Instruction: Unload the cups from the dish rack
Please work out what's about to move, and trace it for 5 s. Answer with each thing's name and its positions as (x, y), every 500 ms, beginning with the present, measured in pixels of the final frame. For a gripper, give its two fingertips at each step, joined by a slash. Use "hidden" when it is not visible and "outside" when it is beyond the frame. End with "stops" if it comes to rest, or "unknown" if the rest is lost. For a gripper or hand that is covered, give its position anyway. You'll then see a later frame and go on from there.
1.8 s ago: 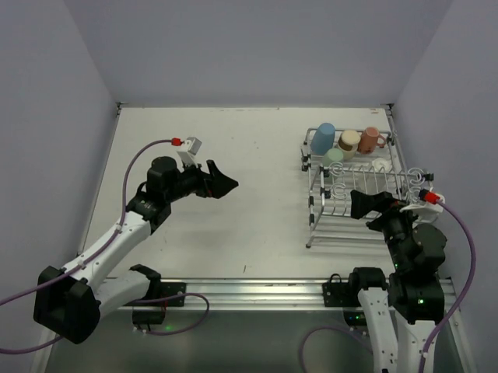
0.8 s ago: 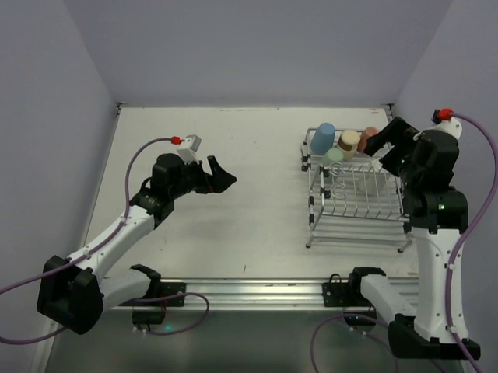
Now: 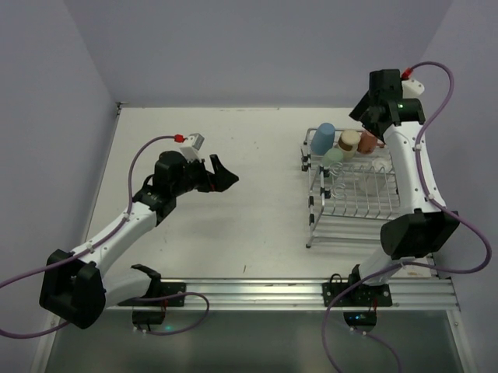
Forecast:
white mug: (374, 176) (374, 176) (374, 176) (374, 176) (374, 176) (374, 176) (374, 176) (371, 175) (366, 174) stops
robot's left gripper: (218, 177)/(237, 177) (219, 180)/(238, 181) (220, 182)/(238, 184) (222, 184)/(239, 185) stops
robot's right gripper: (361, 119)/(385, 138) (370, 141)/(391, 160) (369, 144)/(385, 166) (371, 145)/(384, 167) (374, 143)/(390, 164) (379, 143)/(396, 163) (376, 149)/(393, 168) (372, 151)/(390, 170) (365, 154)/(382, 172) (364, 149)/(383, 166) (348, 125)/(373, 139)

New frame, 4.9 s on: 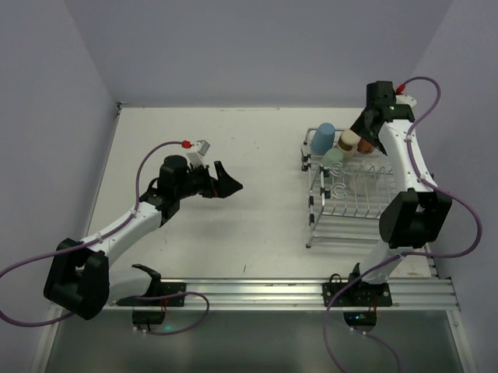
green plastic cup: (332, 161) (332, 161) (332, 161) (332, 161) (332, 161) (332, 161) (331, 160) (333, 152) (322, 141) (293, 150) (275, 157)
robot's left gripper: (224, 185)/(241, 186) (223, 186)/(240, 186) (222, 185)/(240, 186) (222, 185)/(240, 186) (222, 185)/(240, 186) (222, 185)/(240, 186) (222, 185)/(240, 186) (222, 182)/(240, 183) (240, 169)/(250, 172) (252, 168)/(248, 168) (253, 167)/(248, 164)
robot's right gripper: (361, 135)/(384, 151) (337, 118)/(364, 129) (322, 149)/(349, 155) (320, 153)/(347, 158) (319, 156)/(344, 160) (319, 157)/(342, 162) (321, 156)/(339, 161) (327, 142)/(346, 147) (324, 125)/(342, 132) (294, 144)/(304, 150) (277, 150)/(284, 155)

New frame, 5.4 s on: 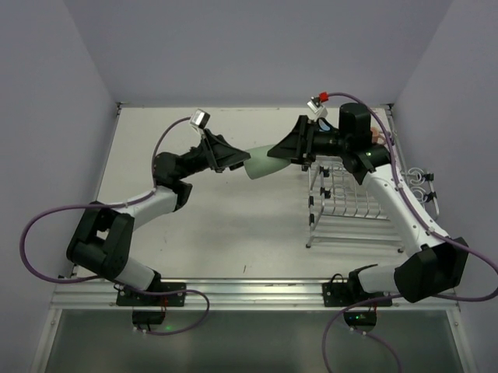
green plastic cup: (267, 161) (255, 159) (235, 121) (210, 138) (188, 184) (185, 198) stops
robot's left gripper: (255, 156)/(250, 154) (253, 152)/(253, 151) (237, 115)/(237, 115) (208, 146)/(209, 146) (197, 181)/(198, 180) (195, 195)/(196, 195) (195, 194)/(197, 194) (191, 193)/(202, 191) (189, 191)/(206, 188) stops
robot's right gripper: (269, 155)/(276, 159) (258, 156)/(265, 161) (276, 121)/(299, 129) (301, 131)/(329, 137) (325, 103)/(351, 113) (317, 120)/(342, 127) (311, 126)/(336, 134) (311, 131)/(335, 139) (316, 131)/(338, 139) stops

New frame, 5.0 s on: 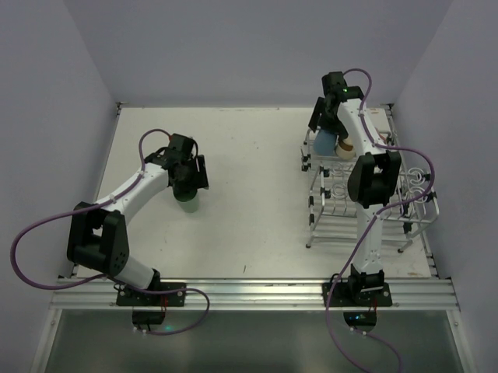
blue plastic cup: (325, 140) (324, 139) (326, 133) (319, 126) (291, 132) (268, 134) (259, 131) (241, 136) (199, 155) (170, 180) (173, 185)
robot's left gripper: (189, 191)/(207, 188) (190, 191)/(208, 187) (195, 175)/(213, 170) (210, 157)/(227, 151) (237, 138)/(246, 135) (248, 133)/(252, 130) (254, 132)/(257, 129) (251, 134)/(251, 133) (208, 154)/(210, 153) (183, 181)/(184, 181) (185, 187)/(187, 187)
robot's right gripper: (316, 131)/(338, 138) (318, 132)/(335, 137) (320, 127)/(336, 133) (322, 112)/(340, 121) (286, 128)/(298, 139) (272, 119)/(276, 134) (259, 121)/(263, 136) (257, 122)/(262, 141) (279, 110)/(297, 127) (287, 127)/(308, 142) (291, 129)/(313, 143)

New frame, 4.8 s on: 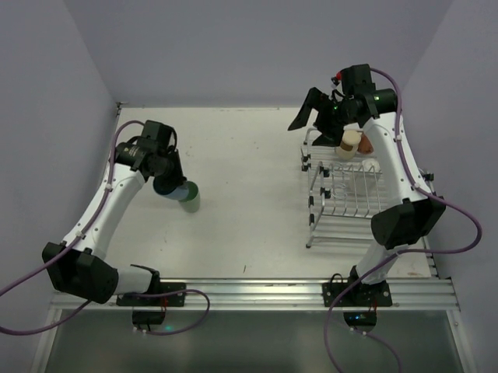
blue plastic cup: (171, 186) (176, 185) (181, 186) (184, 187) stops
robot's left gripper: (184, 187)/(186, 187) (189, 186)/(190, 186) (192, 192)/(194, 191) (187, 188)/(202, 186) (188, 182)/(206, 179) stops
robot's right gripper: (290, 129)/(311, 143) (294, 131)/(316, 145) (311, 127)/(336, 140) (345, 134)/(370, 149) (359, 137)/(380, 157) (363, 145)/(378, 168) (363, 147)/(377, 170) (362, 147)/(375, 170) (357, 151)/(371, 172) (352, 167)/(367, 187) (354, 168)/(366, 185)

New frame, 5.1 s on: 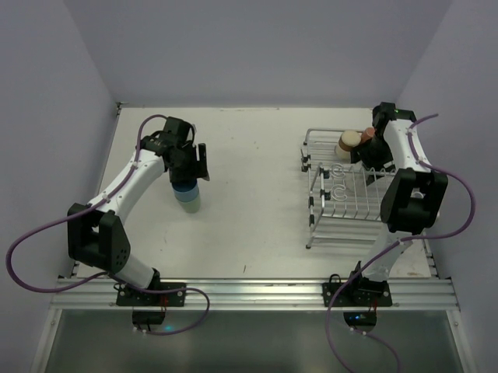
white mug: (360, 174) (360, 174) (360, 171) (361, 157) (361, 154) (356, 144) (344, 130) (325, 118) (302, 110) (297, 113) (293, 117)
robot's left gripper: (189, 182)/(208, 179) (189, 181)/(209, 178) (192, 168)/(212, 165) (197, 159)/(216, 155) (211, 158)/(228, 152) (231, 146)/(245, 137) (246, 144)/(255, 131) (258, 139)/(263, 121) (265, 138)/(268, 119) (270, 133)/(271, 113) (271, 133)/(272, 114)
robot's right gripper: (354, 168)/(367, 185) (356, 168)/(369, 185) (354, 167)/(370, 182) (357, 150)/(373, 166) (357, 144)/(373, 161) (352, 133)/(369, 150) (344, 120)/(361, 137) (321, 112)/(337, 127) (298, 109)/(315, 120) (289, 119)/(305, 127) (290, 119)/(306, 126)

